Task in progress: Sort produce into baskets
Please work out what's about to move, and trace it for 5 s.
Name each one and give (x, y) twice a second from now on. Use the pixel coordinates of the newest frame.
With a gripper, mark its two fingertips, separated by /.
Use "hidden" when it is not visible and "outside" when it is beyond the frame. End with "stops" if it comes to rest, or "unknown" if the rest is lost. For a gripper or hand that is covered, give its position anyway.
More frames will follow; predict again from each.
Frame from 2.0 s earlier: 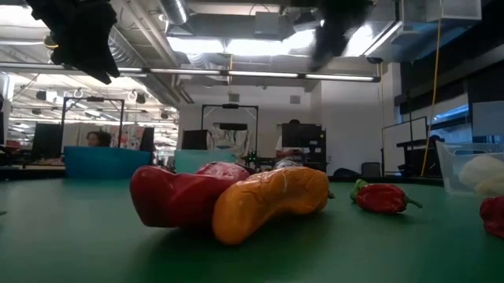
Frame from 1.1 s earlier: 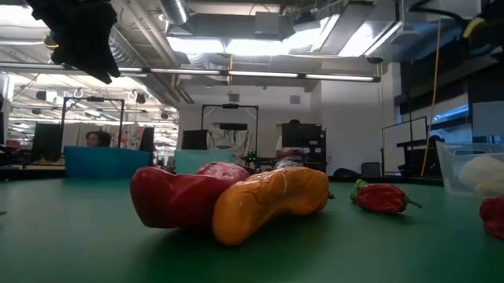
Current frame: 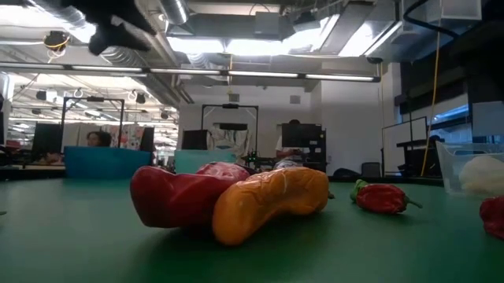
small dark eggplant: (230, 175) (230, 175) (230, 175) (230, 175) (230, 174) (231, 171) (228, 155) (202, 101) (138, 93) (110, 123) (109, 139)
robot's left gripper: (151, 51)/(157, 37) (191, 65)/(195, 53) (215, 114)/(225, 106) (223, 141)/(237, 141) (220, 175)/(238, 180) (227, 176)/(241, 179) (226, 161)/(236, 161) (190, 98)/(201, 95) (128, 88)/(141, 89) (96, 121)/(110, 126) (108, 134)/(121, 138)
robot's right gripper: outside outside outside outside (497, 117)/outside (487, 115)/outside (476, 114)/outside (467, 113)/outside (460, 112)/(500, 124) (458, 112)/(497, 124) (465, 112)/outside

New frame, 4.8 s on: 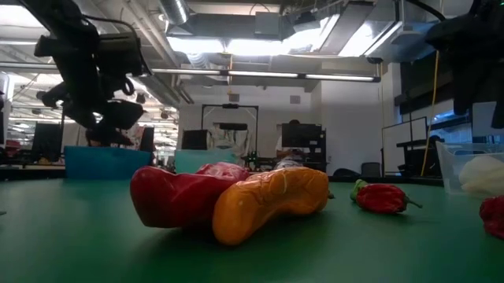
robot's left gripper: (100, 131)/(114, 135) (105, 138)/(118, 142) (115, 140)/(126, 143) (117, 141)/(128, 144) (108, 142)/(127, 148) (147, 101)/(164, 92) (186, 46)/(186, 17) (180, 16)/outside (168, 37)/(159, 0) (164, 45)/(157, 9) (163, 51)/(158, 17)
robot's right gripper: (463, 112)/(502, 125) (464, 111)/outside (461, 111)/(501, 124) (461, 110)/(500, 124) (461, 110)/(499, 124) (461, 110)/(499, 124) (442, 104)/(476, 120) (305, 29)/(312, 65) (294, 87)/(270, 92) (306, 163)/(270, 152) (303, 186)/(277, 175)

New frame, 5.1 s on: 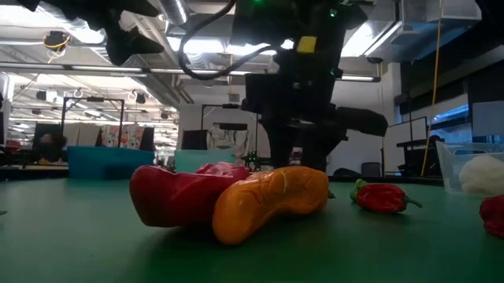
long purple eggplant: (283, 175) (213, 110) (188, 50) (176, 26) (176, 17) (176, 16) (176, 18) (174, 16) (148, 43) (128, 75) (114, 112)
robot's left gripper: (163, 51)/(158, 17) (164, 47)/(162, 16) (154, 6)/outside outside outside outside outside outside (162, 21)/(165, 15) (128, 59)/(136, 58) (121, 98)/(130, 97)
robot's right gripper: (299, 183)/(280, 175) (225, 115)/(222, 116) (178, 31)/(185, 41) outside/(177, 10) outside/(177, 5) outside/(177, 5) outside/(177, 6) outside/(179, 8) outside/(180, 15) outside/(167, 2) outside

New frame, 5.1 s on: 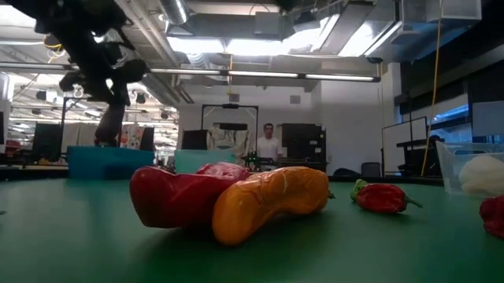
long purple eggplant: (111, 120) (111, 134) hidden hidden hidden hidden hidden hidden hidden hidden hidden
orange pepper: (269, 200) (269, 200) (269, 200) (269, 200) (269, 200) (269, 200) (272, 199) (272, 185) (258, 119) (249, 80) hidden
large red pepper: (190, 195) (190, 195) (190, 195) (190, 195) (190, 195) (190, 195) (175, 192) (165, 190) (171, 189) (179, 188) (190, 189)
robot's left gripper: (120, 105)/(129, 104) (120, 119)/(129, 118) (113, 121)/(129, 121) (142, 112)/(156, 105) (171, 36)/(158, 9) (163, 16)/outside (164, 19)/outside (161, 24)/outside (166, 23)/outside (172, 8)/outside outside
robot's right gripper: outside outside outside outside outside/(349, 6) outside/(313, 36) (318, 177)/(284, 170) (327, 228)/(290, 208) (289, 190)/(278, 185) (242, 41)/(245, 48) outside

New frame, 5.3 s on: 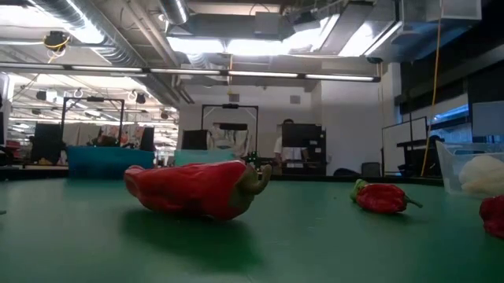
robot's left gripper: outside outside outside outside outside outside (198, 87)/(204, 82) (211, 112)/(218, 108) (206, 141)/(214, 139) (201, 146)/(216, 142) (212, 104)/(224, 92)
robot's right gripper: outside outside outside outside outside outside outside/(285, 3) outside outside outside outside

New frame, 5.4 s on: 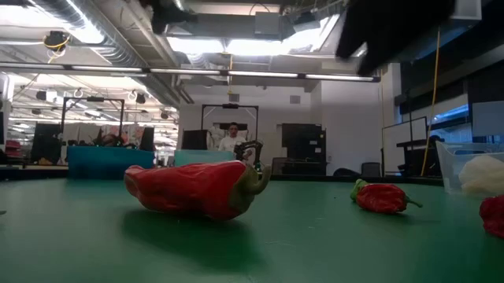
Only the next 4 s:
small red pepper: (383, 198) (383, 197) (384, 197) (370, 182) (303, 134) (216, 74) (219, 86) hidden hidden
robot's left gripper: (199, 21)/outside (183, 10)/outside (182, 13)/outside (181, 15)/outside (179, 17)/outside (176, 12)/outside (172, 6)/outside (171, 11)/outside (171, 12)/outside
robot's right gripper: (344, 53)/(364, 71) (367, 176)/(393, 178) (374, 205)/(397, 207) (383, 206)/(386, 207) (303, 137)/(308, 140) (206, 71)/(210, 73) (213, 88)/(216, 89) (212, 120)/(215, 122) (202, 122)/(215, 129)

